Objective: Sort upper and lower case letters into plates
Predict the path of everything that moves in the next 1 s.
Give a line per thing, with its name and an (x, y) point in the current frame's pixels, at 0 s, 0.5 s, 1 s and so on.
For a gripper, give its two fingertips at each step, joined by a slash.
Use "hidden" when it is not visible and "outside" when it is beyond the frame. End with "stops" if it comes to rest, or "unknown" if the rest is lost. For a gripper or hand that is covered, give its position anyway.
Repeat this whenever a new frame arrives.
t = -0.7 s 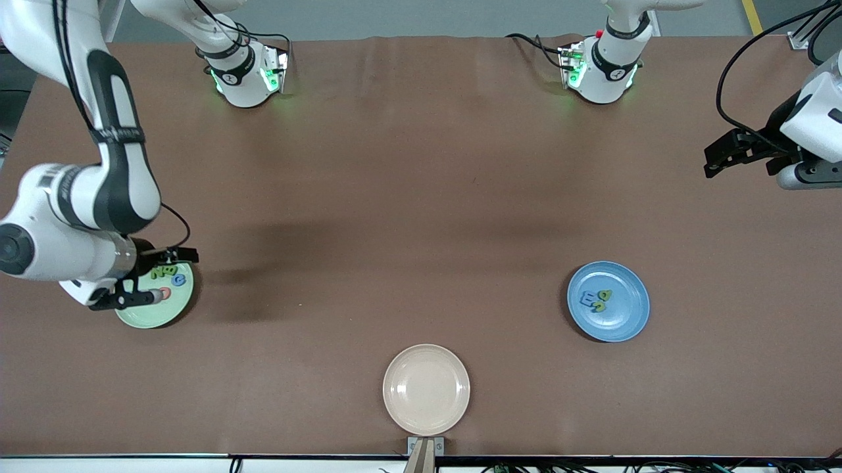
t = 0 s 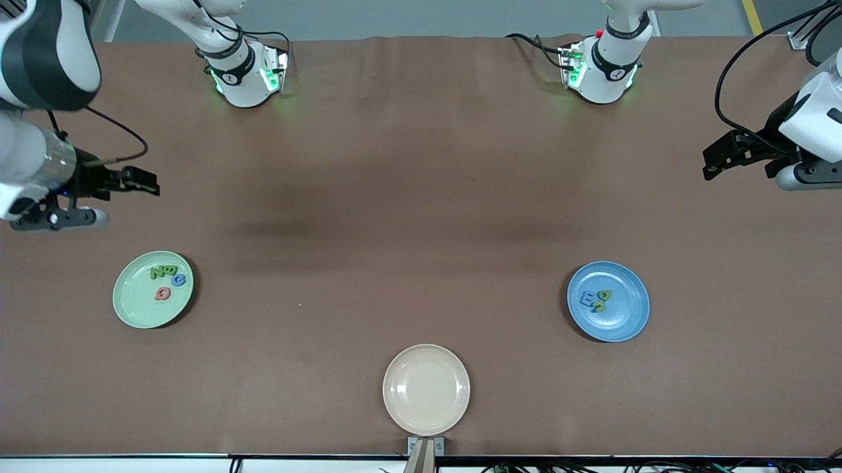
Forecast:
robot's right gripper: (112, 196)/(157, 191) (41, 168)/(98, 164) (36, 167)/(93, 168)

